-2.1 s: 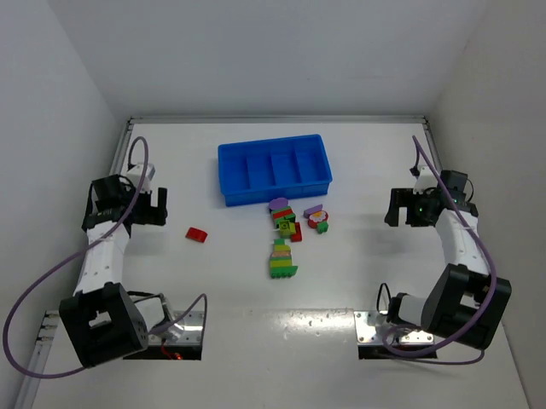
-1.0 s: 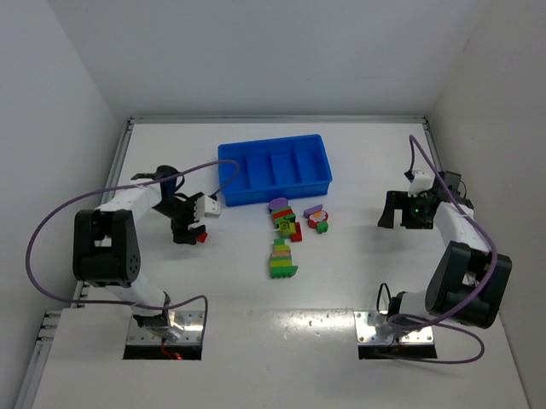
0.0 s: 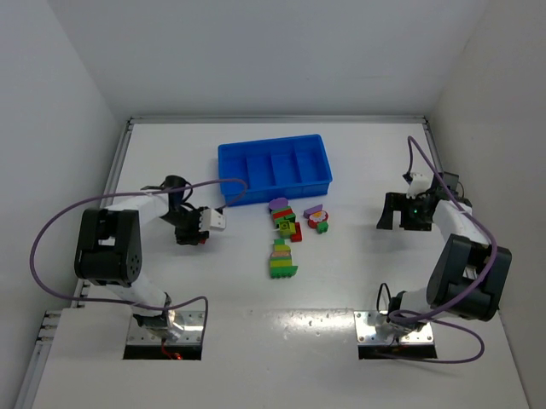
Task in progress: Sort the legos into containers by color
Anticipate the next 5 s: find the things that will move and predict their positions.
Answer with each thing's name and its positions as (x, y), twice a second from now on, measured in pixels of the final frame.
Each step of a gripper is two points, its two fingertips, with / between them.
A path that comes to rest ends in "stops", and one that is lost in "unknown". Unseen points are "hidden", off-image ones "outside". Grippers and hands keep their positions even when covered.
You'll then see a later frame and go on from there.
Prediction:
red rectangular brick: (196, 237) (207, 219) (230, 161) (236, 159) hidden (237, 165) stops
robot's left gripper: (198, 232)/(197, 245) (209, 215)/(210, 224) (231, 163)/(237, 170) (233, 160)/(241, 165) (228, 152)/(246, 160) (222, 151)/(240, 166) (205, 164)/(225, 181) (201, 167)/(221, 183) (201, 167)/(221, 182) (201, 169)/(221, 184) (209, 179)/(228, 196)
robot's right gripper: (378, 226)/(404, 227) (378, 226)/(403, 228) (377, 227)/(403, 228) (377, 227)/(403, 229) (376, 227)/(401, 229) (367, 226)/(391, 221) (336, 231)/(359, 220) (319, 230)/(343, 219) (317, 231)/(338, 222) (316, 228)/(329, 223) (322, 231)/(329, 227)

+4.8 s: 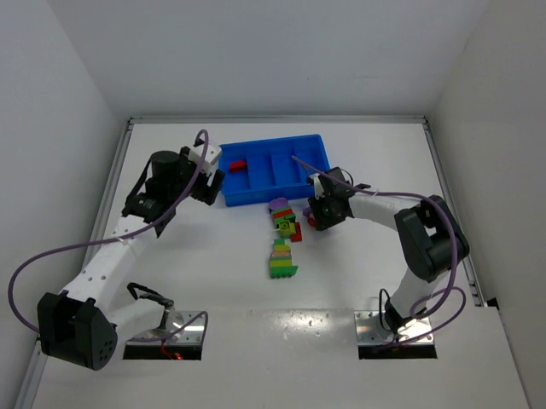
purple half-round brick: (312, 210) (314, 199) (296, 206) (280, 215) (270, 218) (265, 209) (254, 186) (258, 166) (266, 171) (268, 174) hidden
red flower brick: (317, 219) (320, 209) (304, 215) (289, 223) (280, 225) (286, 223) (306, 219) (313, 211) (314, 208) (303, 206) (288, 204)
robot's left gripper: (201, 169)/(221, 184) (230, 191)/(242, 210) (255, 194)/(259, 205) (267, 208)/(271, 216) (270, 212)/(275, 220) (271, 214)/(273, 217) (253, 193)/(257, 197) (255, 158)/(262, 161) (253, 163)/(269, 169) (266, 177)/(275, 184) (274, 191)/(281, 197)
robot's right gripper: (318, 227)/(326, 224) (324, 220)/(331, 213) (309, 225)/(314, 218) (293, 228)/(297, 219) (289, 229)/(292, 219) (291, 229)/(294, 219) (316, 228)/(321, 219) (320, 219)/(326, 211) (321, 215)/(327, 208) (310, 214)/(316, 206) (295, 211)/(301, 203)

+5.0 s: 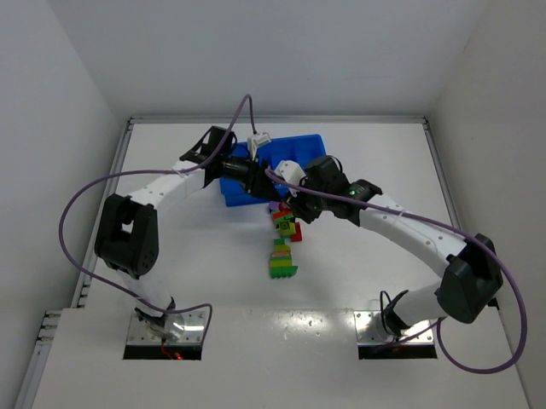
red flower brick: (287, 204) hidden (261, 177) (240, 163) (238, 173) (237, 179) stops
robot's left gripper: (275, 193)/(282, 199) (281, 199)/(287, 205) (276, 197)/(278, 199) (230, 158)/(237, 160) (219, 163)/(234, 164) (217, 162)/(235, 163) (201, 143)/(227, 150) (206, 167)/(227, 177) (208, 172)/(227, 184) stops
robot's right gripper: (295, 212)/(300, 204) (289, 209)/(294, 201) (296, 215)/(301, 207) (314, 209)/(321, 201) (317, 185)/(325, 180) (314, 158)/(323, 154) (307, 157)/(320, 153) (305, 170)/(321, 162) (299, 223)/(304, 207) (285, 239)/(288, 224) (283, 235)/(286, 218)

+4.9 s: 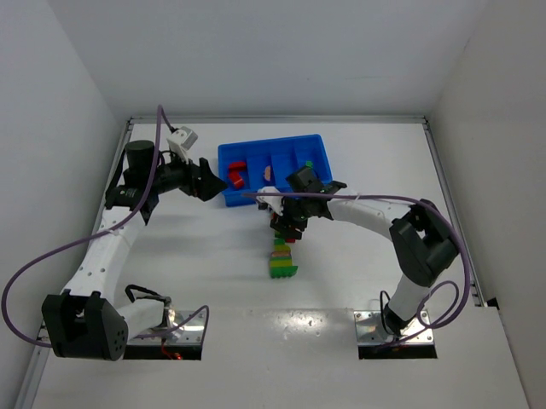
small green square brick: (280, 235) (280, 235) (280, 235) (279, 235) (275, 233) (264, 213) (257, 201) (253, 201) (249, 204) (249, 205) (248, 210)
long lime brick: hidden (282, 231) (282, 231) (282, 231) (278, 229) (269, 209) (263, 197) (259, 196) (254, 199) (254, 200) (263, 190)
lime square brick: hidden (279, 227) (279, 227) (279, 227) (277, 223) (270, 202) (266, 188) (262, 188) (257, 191) (257, 192) (266, 183)
robot's left gripper: (207, 172)/(227, 184) (206, 172)/(227, 184) (207, 172)/(227, 184) (207, 171)/(227, 184) (209, 183)/(228, 192) (222, 197)/(232, 208) (238, 197)/(242, 207) (242, 198)/(245, 207) (247, 200)/(249, 208) (248, 204)/(249, 207) (248, 205)/(249, 208)
robot's right gripper: (283, 236)/(285, 220) (283, 229)/(287, 209) (276, 227)/(280, 209) (279, 229)/(281, 221) (276, 222)/(278, 214) (269, 194)/(270, 190) (266, 190)/(266, 188) (262, 192)/(262, 190) (256, 193)/(256, 191) stops

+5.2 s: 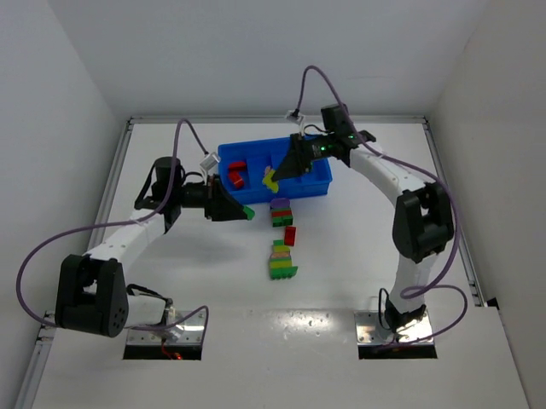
small green brick: (309, 165) (309, 165) (309, 165) (309, 172) (310, 180) (312, 181) hidden hidden hidden (312, 181) (312, 181)
small green square brick: (247, 213) (267, 187) (310, 158) (311, 159) stops
long lime brick: (270, 183) (328, 171) (348, 173) (351, 173) (341, 174) (321, 177) (304, 182) (299, 186) (297, 178) (294, 161) (285, 161)
lime square brick: (273, 176) (334, 164) (355, 167) (357, 167) (348, 168) (326, 171) (309, 175) (302, 179) (310, 174) (326, 165) (330, 164)
robot's left gripper: (247, 211)/(247, 215) (260, 190)/(264, 194) (304, 155)/(310, 159) (300, 153)/(312, 159) (299, 159)/(312, 168) (289, 177)/(290, 184) (296, 180)/(297, 186) (298, 184)/(298, 188) (298, 193)/(298, 196) (296, 153)/(302, 157) (279, 154)/(287, 157)
robot's right gripper: (272, 178)/(273, 176) (331, 164)/(336, 161) (351, 168)/(357, 165) (354, 170)/(360, 167) (348, 169)/(352, 167) (322, 173)/(323, 172) (306, 177)/(306, 176) (300, 182)/(300, 181) (310, 174)/(311, 174) (327, 165)/(330, 163) (328, 168)/(331, 166)

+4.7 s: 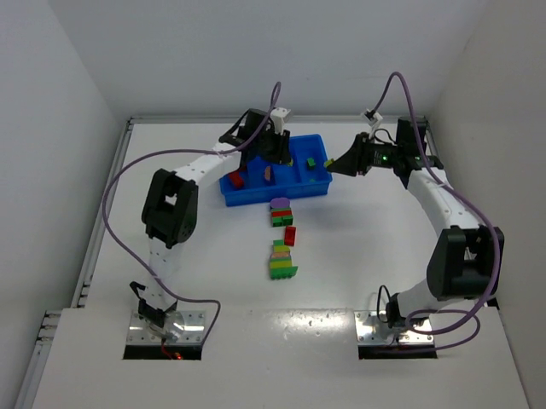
lime square brick: (330, 163) (330, 165) (322, 170) (289, 152) hidden hidden (290, 161) stops
robot's left gripper: (283, 156)/(291, 158) (277, 148)/(289, 153) (267, 149)/(285, 152) (208, 104)/(231, 106) (201, 135)/(222, 137) (204, 143)/(224, 144) (218, 166)/(235, 174) (240, 192)/(251, 205) (225, 188)/(238, 199) (200, 180)/(214, 184) (202, 180)/(215, 183)
robot's right gripper: (327, 167)/(330, 165) (328, 169)/(331, 167) (321, 174)/(325, 172) (288, 154)/(293, 152) (285, 154)/(292, 151) (278, 159)/(293, 152) (290, 153)/(307, 145) (324, 215)/(332, 202) (318, 234)/(312, 219) (304, 238)/(291, 226) (292, 239)/(278, 229)

